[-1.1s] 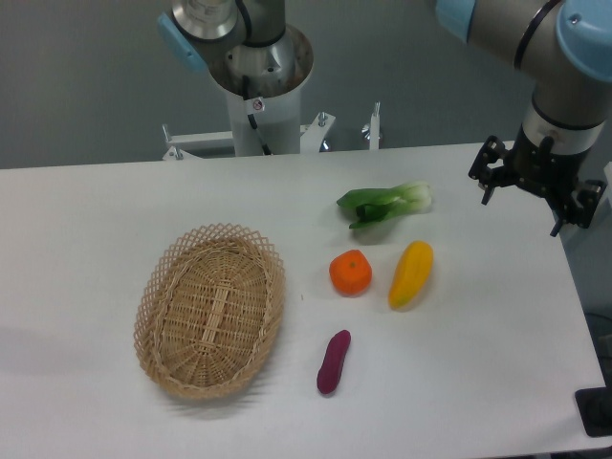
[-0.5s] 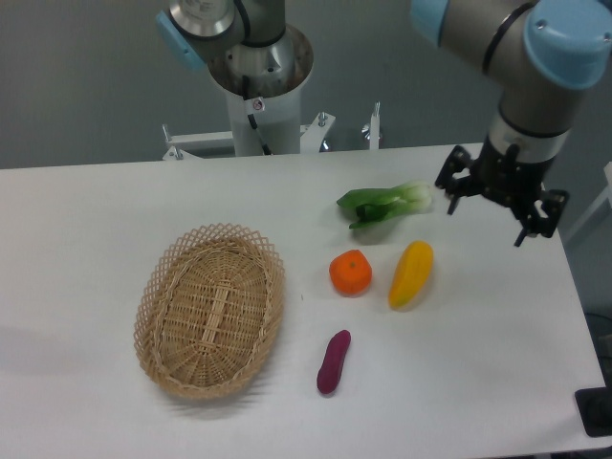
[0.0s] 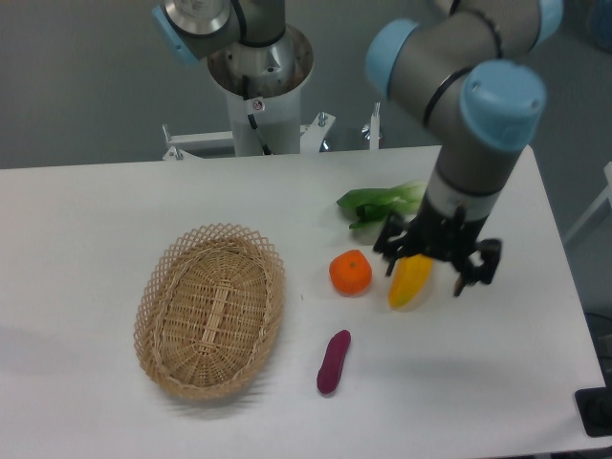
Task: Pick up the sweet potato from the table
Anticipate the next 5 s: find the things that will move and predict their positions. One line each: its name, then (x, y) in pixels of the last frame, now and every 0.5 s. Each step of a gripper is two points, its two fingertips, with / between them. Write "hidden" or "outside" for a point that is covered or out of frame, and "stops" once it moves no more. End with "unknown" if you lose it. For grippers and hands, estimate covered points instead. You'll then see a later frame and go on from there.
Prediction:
purple sweet potato: (334, 362) (334, 362) (334, 362) (334, 362) (335, 364) (337, 366) (339, 369) (397, 368) (456, 313) (481, 267) (481, 259)
gripper: (457, 287)/(394, 270) (387, 340)/(331, 325) (368, 359)/(315, 344) (368, 362)/(317, 348) (358, 363)/(309, 348) (352, 362)/(327, 355) (350, 365)/(335, 360) (409, 367)/(390, 363) (476, 311)/(456, 306) (495, 262)/(475, 255) (493, 259)/(473, 251)

